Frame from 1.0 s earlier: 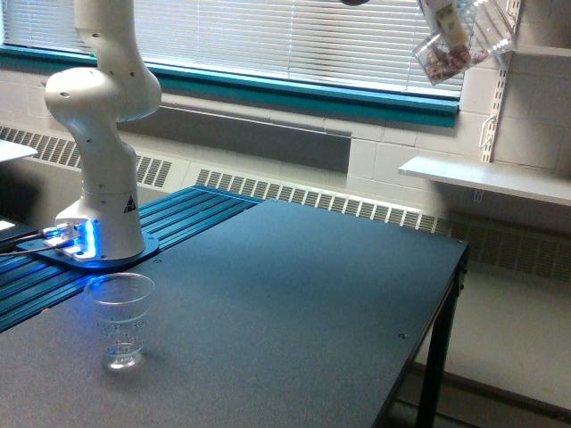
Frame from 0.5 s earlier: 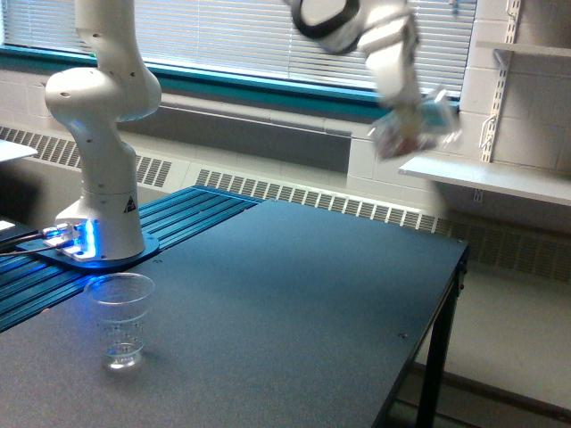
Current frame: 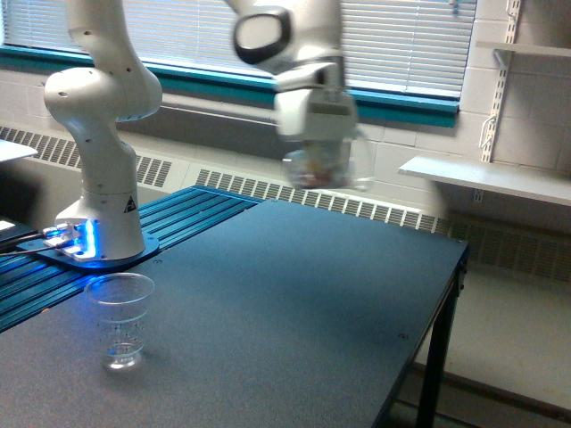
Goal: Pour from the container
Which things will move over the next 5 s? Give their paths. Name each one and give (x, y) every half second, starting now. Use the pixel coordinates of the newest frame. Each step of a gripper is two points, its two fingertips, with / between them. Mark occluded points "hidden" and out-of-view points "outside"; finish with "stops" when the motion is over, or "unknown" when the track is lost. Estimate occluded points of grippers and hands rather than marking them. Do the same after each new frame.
clear plastic cup: (328, 163) (225, 178) (174, 192) (133, 194) (109, 202) (108, 210) (112, 221) (122, 230) (130, 235) stops
red and white candies: (319, 176) (220, 188) (168, 195) (134, 194) (114, 199) (115, 209) (118, 221) (126, 237) (120, 343) (120, 350) (119, 350)
gripper: (323, 171)/(326, 171) (224, 181)/(229, 181) (168, 194)/(173, 194) (134, 192)/(139, 193) (113, 196)/(118, 197) (110, 202)/(115, 203) (115, 214)/(120, 214) (124, 221)/(130, 222) (131, 226)/(136, 227) stops

